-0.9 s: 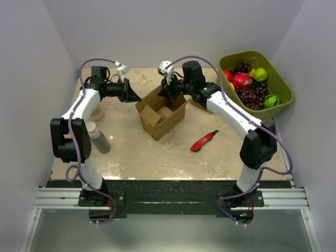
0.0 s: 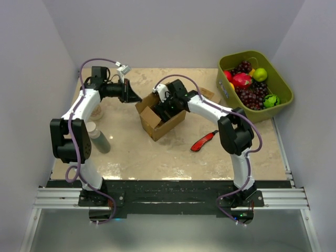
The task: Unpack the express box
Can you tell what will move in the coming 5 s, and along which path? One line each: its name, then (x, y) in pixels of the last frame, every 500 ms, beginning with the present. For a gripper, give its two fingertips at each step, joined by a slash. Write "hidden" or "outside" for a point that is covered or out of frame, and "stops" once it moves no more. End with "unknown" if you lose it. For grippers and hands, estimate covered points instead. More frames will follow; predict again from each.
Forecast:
robot's right gripper: (162, 120)/(170, 110) (165, 113)/(166, 113) (162, 105)/(162, 104) (162, 110)/(162, 110) (160, 124)/(172, 112) (160, 119)/(167, 113) (166, 113)/(167, 112) (160, 99)/(160, 99) (165, 126)/(170, 119) (159, 125)/(169, 116) (167, 117)/(167, 117)

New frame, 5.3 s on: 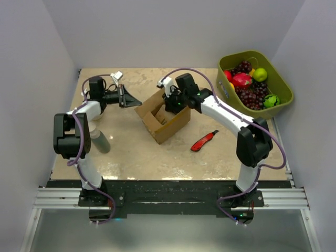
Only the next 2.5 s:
open cardboard express box: (164, 114) (163, 105) (155, 102) (147, 98) (144, 99) (143, 99)
small brown labelled carton: (165, 115) (163, 102) (160, 83) (199, 75) (196, 102) (194, 115)
robot's left gripper: (142, 103)/(142, 103) (142, 97)/(142, 97) (139, 94)/(139, 94) (129, 88)/(130, 88) (123, 87)/(131, 87) (114, 64)/(126, 70)
robot's right gripper: (166, 109)/(166, 109) (161, 89)/(162, 89) (164, 58)/(165, 57) (203, 70)/(203, 70) (187, 93)/(203, 85) (200, 77)/(221, 72)

